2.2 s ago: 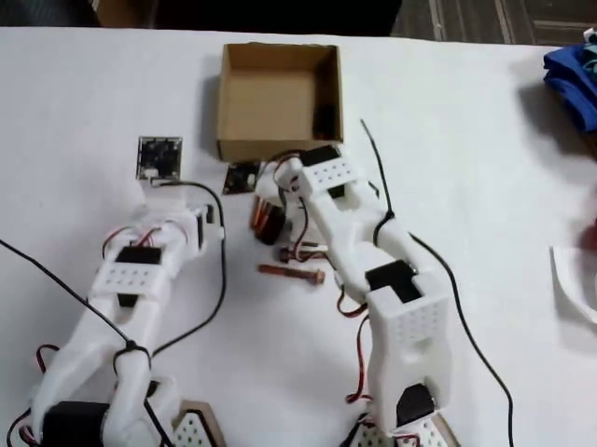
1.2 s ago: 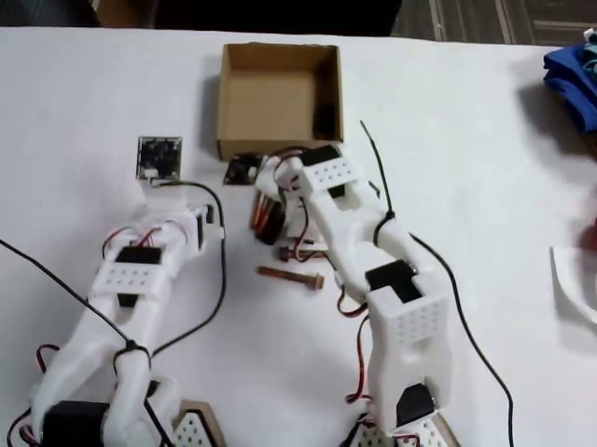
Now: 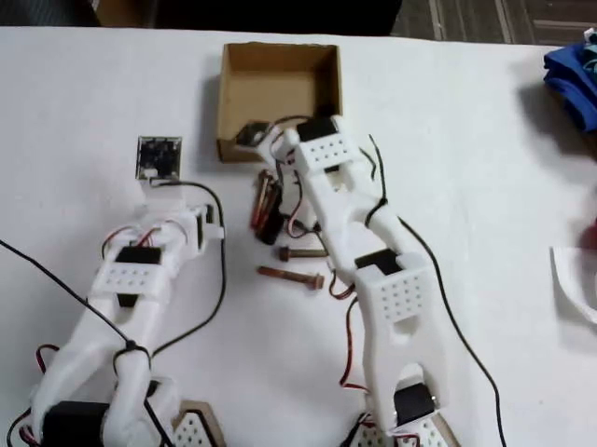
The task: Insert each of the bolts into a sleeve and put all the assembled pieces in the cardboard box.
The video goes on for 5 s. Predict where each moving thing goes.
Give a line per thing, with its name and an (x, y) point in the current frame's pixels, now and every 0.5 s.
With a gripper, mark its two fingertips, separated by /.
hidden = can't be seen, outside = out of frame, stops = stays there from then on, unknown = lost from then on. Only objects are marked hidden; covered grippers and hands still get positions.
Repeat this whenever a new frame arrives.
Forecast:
black sleeve: (312, 223) (307, 201) hidden (360, 138) (436, 143) (465, 145) (489, 147) (493, 146) (493, 146) (493, 146) (487, 147)
copper bolt: (312, 253) (312, 253) (312, 253) (312, 253) (312, 253) (312, 253) (312, 253) hidden hidden hidden (312, 237)
left gripper: (179, 226)/(168, 226) (179, 226)/(168, 226) (179, 226)/(168, 226) (189, 228)/(177, 225) (256, 248)/(243, 231) (273, 276)/(266, 249) (289, 297)/(287, 263) (300, 294)/(298, 263) (305, 298)/(302, 266) (299, 271)/(296, 251) (288, 240)/(283, 230)
right gripper: (304, 227)/(312, 213) (298, 204)/(314, 198) (302, 182)/(317, 177) (351, 141)/(368, 142) (426, 141)/(444, 147) (456, 141)/(473, 150) (480, 142)/(496, 152) (483, 142)/(499, 152) (483, 142)/(499, 152) (483, 142)/(499, 152) (478, 142)/(494, 153)

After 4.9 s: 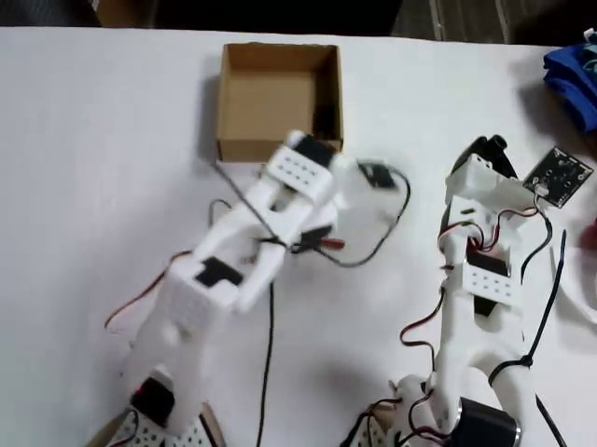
black sleeve: (493, 146) (465, 151) (416, 158) (359, 170) (336, 177) (341, 183) (340, 186) (334, 186) (333, 185) (359, 166) (391, 143)
copper bolt: hidden hidden hidden (234, 146) (247, 115) (290, 104) (312, 115) (312, 124) (323, 129) (317, 124) (312, 118)
left gripper: (295, 250)/(291, 238) (263, 200)/(253, 195) (228, 168)/(216, 164) (241, 147)/(227, 145) (258, 114)/(241, 114) (301, 105)/(284, 103) (322, 117)/(306, 113) (322, 127)/(305, 121) (332, 132)/(315, 126) (327, 127)/(310, 121) (321, 121)/(304, 115)
right gripper: (483, 142)/(499, 152) (456, 146)/(472, 156) (407, 156)/(424, 162) (351, 168)/(368, 169) (326, 175)/(346, 172) (331, 180)/(353, 177) (331, 185)/(352, 181) (324, 187)/(346, 181) (323, 185)/(344, 181) (348, 165)/(370, 162) (380, 140)/(402, 139)

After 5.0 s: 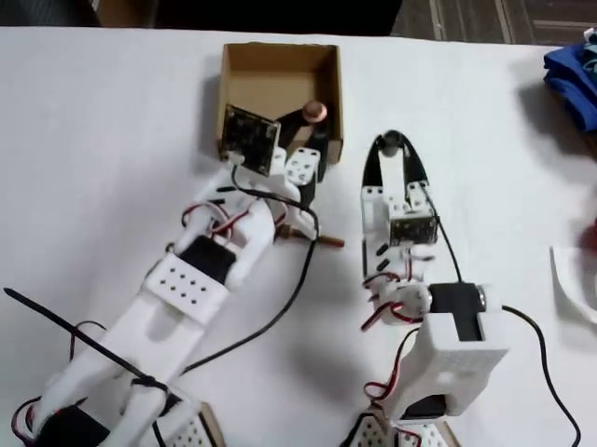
black sleeve: (391, 143) (395, 144) (371, 154) hidden hidden hidden hidden hidden hidden hidden hidden
copper bolt: (312, 118) (312, 117) (342, 110) (363, 109) (379, 109) (380, 112) (375, 120) (370, 130) (369, 135) (372, 133) hidden
left gripper: (321, 121)/(304, 115) (321, 120)/(304, 115) (352, 113)/(336, 108) (372, 113)/(356, 108) (389, 114)/(373, 108) (388, 117)/(372, 110) (384, 125)/(369, 118) (379, 135)/(365, 129) (378, 141)/(364, 135) (381, 141)/(367, 134) (382, 145)/(368, 138)
right gripper: (380, 140)/(402, 139) (384, 141)/(407, 141) (360, 151)/(382, 149) stops

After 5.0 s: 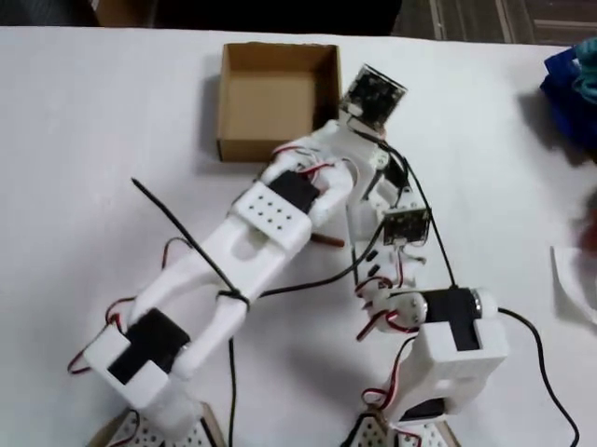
black sleeve: hidden hidden hidden hidden (372, 160) (356, 125) (341, 100) (336, 102) hidden hidden hidden
copper bolt: hidden hidden hidden hidden (373, 157) (357, 121) (341, 97) (332, 85) (322, 70) (310, 93) (304, 104)
blue cloth bundle: (574, 92) (582, 77) hidden hidden hidden hidden hidden hidden hidden hidden hidden
left gripper: (382, 145)/(368, 138) (379, 148)/(364, 139) (361, 144)/(342, 133) (340, 138)/(317, 125) (318, 133)/(291, 117) (243, 162)/(217, 154) (188, 194)/(164, 191) (183, 211)/(160, 207) (181, 215)/(158, 211) stops
right gripper: (361, 154)/(382, 151) (360, 155)/(382, 152) (360, 157)/(382, 154) (361, 158)/(382, 155) (361, 159)/(382, 156) (346, 126)/(366, 125) (332, 102)/(350, 102) (324, 88)/(342, 89) (315, 73)/(332, 76) (303, 95)/(321, 97) (297, 106)/(315, 108)

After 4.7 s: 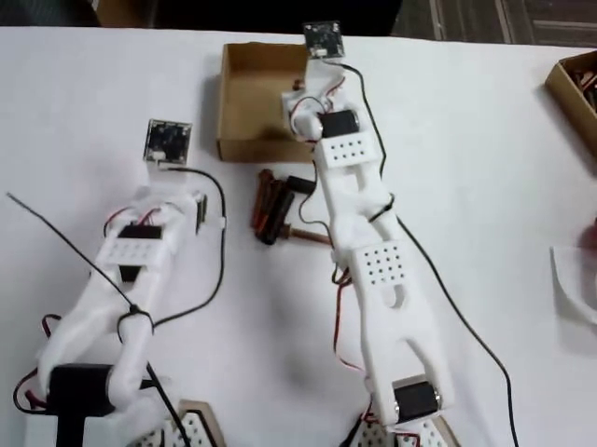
copper bolt: (304, 103) (303, 105) (304, 113) (304, 115) hidden hidden (310, 122) hidden hidden hidden hidden
copper bolt: (260, 198) (260, 198) (260, 198) (260, 198) (260, 198) (260, 198) (260, 198) (260, 198) (258, 198) (252, 198) (247, 197)
left gripper: (185, 217)/(161, 213) (185, 217)/(161, 213) (185, 217)/(161, 213) (185, 217)/(161, 213) (185, 217)/(161, 213) (185, 217)/(161, 213) (185, 217)/(161, 214) (178, 217)/(155, 215) (171, 216)/(147, 215) stops
right gripper: (298, 105)/(315, 107) (297, 107)/(314, 109) (298, 115)/(316, 116) (297, 116)/(319, 118) (297, 108)/(322, 111) (318, 112)/(344, 115) (330, 140)/(354, 137) (306, 180)/(329, 172) (289, 203)/(313, 196) (276, 204)/(303, 200) (264, 206)/(294, 204)

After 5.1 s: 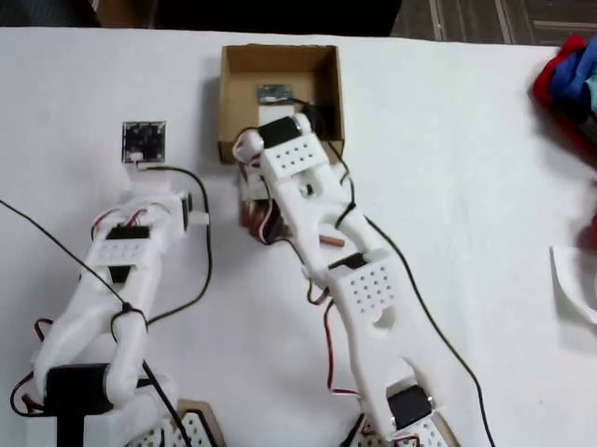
black sleeve: (282, 205) hidden hidden hidden hidden hidden (393, 177) (412, 188) (428, 186) (436, 188) (437, 188)
left gripper: (171, 216)/(147, 215) (171, 216)/(147, 215) (171, 216)/(147, 215) (172, 216)/(149, 215) (178, 215)/(155, 213) (184, 214)/(161, 211) (202, 202)/(179, 197) (241, 208)/(218, 204) (294, 229)/(271, 223) (298, 222)/(276, 227) (302, 222)/(283, 230)
right gripper: (262, 206)/(293, 205) (266, 205)/(292, 204) (270, 204)/(291, 203) (277, 203)/(294, 201) (297, 197)/(314, 196) (318, 192)/(334, 190) (385, 182)/(402, 185) (402, 191)/(421, 197) (417, 188)/(436, 197) (425, 187)/(443, 199) (426, 187)/(444, 199)

